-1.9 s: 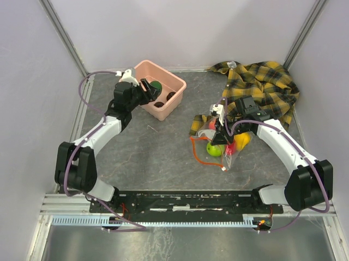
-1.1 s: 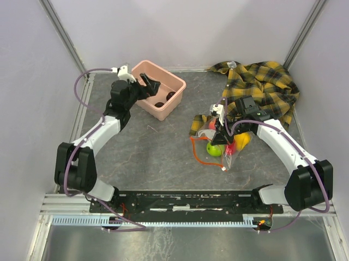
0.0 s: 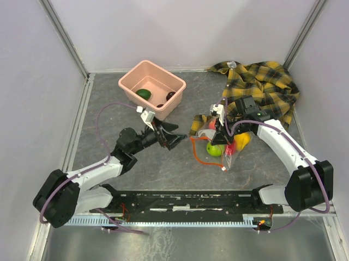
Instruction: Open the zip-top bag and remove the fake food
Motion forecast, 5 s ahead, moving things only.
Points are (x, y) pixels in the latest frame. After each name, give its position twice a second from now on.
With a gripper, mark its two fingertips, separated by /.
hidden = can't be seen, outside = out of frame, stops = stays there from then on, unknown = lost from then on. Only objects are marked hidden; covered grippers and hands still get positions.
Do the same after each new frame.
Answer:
dark green avocado: (143, 94) (143, 93) (142, 94) (142, 95) (143, 94) (144, 90) (145, 85) stops
green apple: (215, 148) (215, 148) (215, 148) (215, 148) (216, 149) (217, 149) (218, 149) (219, 150) (218, 150) (213, 151) (207, 152)
robot's left gripper: (179, 126)/(186, 135) (193, 144)/(200, 161) (198, 150)/(206, 168) (204, 144)/(213, 158) (204, 139)/(214, 152) (207, 139)/(217, 152) (212, 139)/(221, 154) (213, 141)/(222, 156) (215, 142)/(223, 154) (209, 146)/(217, 158) (202, 149)/(210, 160)

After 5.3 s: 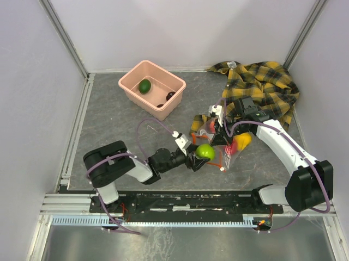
green apple: (205, 152) (197, 149) (188, 144) (182, 134) (176, 123) (171, 117) (166, 109) (162, 100) (159, 93) (156, 90) (159, 92)
robot's left gripper: (201, 147)/(209, 158) (192, 147)/(201, 155) (183, 141)/(192, 147) (176, 131)/(185, 136) (171, 121)/(180, 125) (166, 116)/(174, 117) (161, 110)/(169, 108) (158, 102)/(165, 99) (154, 96)/(162, 91) (148, 90)/(157, 84) (137, 83)/(151, 76)

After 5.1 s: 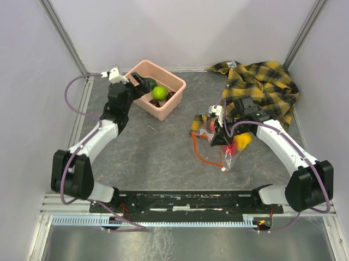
red-orange mango: (230, 145) (230, 145) (230, 145) (230, 145) (230, 145) (229, 147) (227, 149) (225, 152) stops
clear zip-top bag with orange seal: (220, 143) (220, 143) (220, 143) (220, 143) (220, 143) (220, 144) (219, 147) (218, 149) (217, 151) stops
yellow pear: (243, 141) (243, 141) (243, 141) (243, 141) (243, 141) (242, 142) (240, 145) (239, 147) (239, 148) stops
robot's left gripper: (134, 86)/(149, 80) (165, 106)/(177, 112) (182, 137)/(192, 149) (184, 144)/(195, 156) (185, 144)/(197, 156) (188, 145)/(199, 155) (194, 145)/(202, 153) (201, 150)/(208, 158) (202, 152)/(209, 161) (202, 154)/(208, 163) (203, 155)/(210, 166)
robot's right gripper: (210, 144)/(210, 144) (210, 144)/(210, 144) (211, 144)/(211, 144) (211, 144)/(211, 144) (211, 144)/(211, 144) (211, 145)/(211, 145) (209, 148)/(209, 148) (208, 151)/(208, 151) (210, 157)/(209, 147) (229, 143)/(231, 137) (231, 152)/(232, 146)

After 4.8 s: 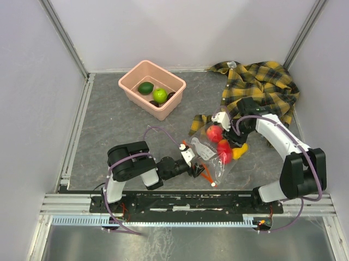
red-orange mango: (224, 152) (219, 152) (215, 152) (213, 152) (207, 152) (205, 152) (204, 152) (202, 150) (197, 152) (194, 154) (190, 157)
robot's left gripper: (203, 155)/(209, 165) (202, 154)/(210, 167) (201, 153)/(210, 165) (203, 151)/(212, 164) (201, 147)/(209, 159) (198, 149)/(207, 161) (198, 146)/(209, 158) (200, 145)/(208, 154) (196, 148)/(204, 157) (190, 152)/(198, 161) (183, 156)/(191, 166)
robot's right gripper: (231, 147)/(232, 142) (229, 154)/(229, 149) (224, 157)/(224, 149) (225, 158)/(224, 144) (220, 159)/(218, 148) (218, 160)/(217, 153) stops

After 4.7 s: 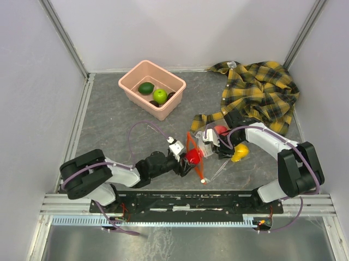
red-orange mango: (193, 156) (188, 157) (178, 153) (173, 138) (167, 121) (162, 110) (159, 102) (158, 94) (158, 89) (161, 100) (161, 102)
robot's left gripper: (187, 155)/(195, 164) (180, 156)/(188, 165) (170, 153)/(180, 160) (164, 138)/(175, 143) (158, 124)/(170, 127) (153, 114)/(164, 116) (150, 108)/(161, 108) (151, 99)/(161, 99) (151, 93)/(161, 92) (146, 91)/(161, 88) (145, 88)/(159, 86)

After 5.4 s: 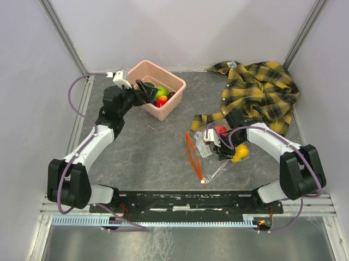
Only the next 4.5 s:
robot's left gripper: (143, 91)/(157, 89) (148, 101)/(159, 100) (159, 120)/(167, 119) (170, 135)/(177, 137) (177, 145)/(183, 150) (183, 153)/(187, 160) (189, 152)/(193, 160) (193, 147)/(197, 158) stops
robot's right gripper: (218, 160)/(218, 154) (219, 160)/(218, 154) (220, 161)/(219, 155) (220, 161)/(219, 155) (220, 162)/(219, 155) (221, 162)/(219, 155) (222, 160)/(220, 153) (226, 150)/(224, 138) (226, 132)/(221, 118) (226, 133)/(220, 123)

